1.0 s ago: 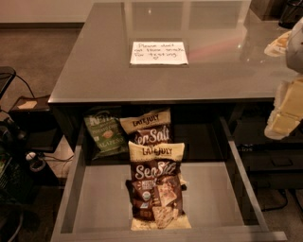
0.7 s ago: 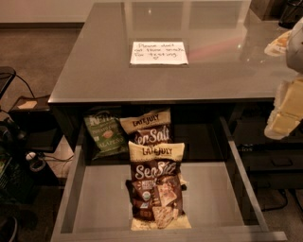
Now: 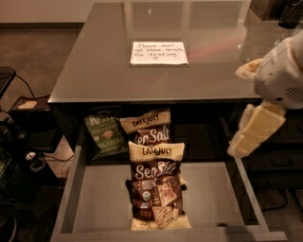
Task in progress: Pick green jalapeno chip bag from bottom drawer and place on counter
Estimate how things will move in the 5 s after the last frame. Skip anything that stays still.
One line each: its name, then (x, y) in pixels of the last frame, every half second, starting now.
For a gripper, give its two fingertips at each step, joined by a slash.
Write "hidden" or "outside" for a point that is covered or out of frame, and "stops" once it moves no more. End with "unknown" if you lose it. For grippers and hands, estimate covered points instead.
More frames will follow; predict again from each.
robot gripper with yellow fingers: (234, 154)/(237, 73) (208, 158)/(216, 80) (182, 161)/(194, 87) (164, 172)/(174, 96) (145, 182)/(155, 104) (128, 181)/(137, 112) (118, 179)/(130, 115) (114, 177)/(128, 116) (109, 175)/(125, 117) (100, 169)/(116, 117) (95, 160)/(109, 117)

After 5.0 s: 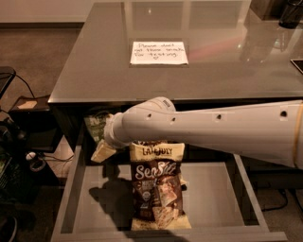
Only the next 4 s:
robot gripper with yellow fingers: (95, 160)/(109, 117) (98, 156)/(112, 116) (102, 152)/(115, 115) (102, 152)/(114, 117) (101, 152)/(113, 119) (100, 151)/(109, 123) (98, 150)/(104, 130) (98, 150)/(104, 134) (102, 151)/(108, 134)

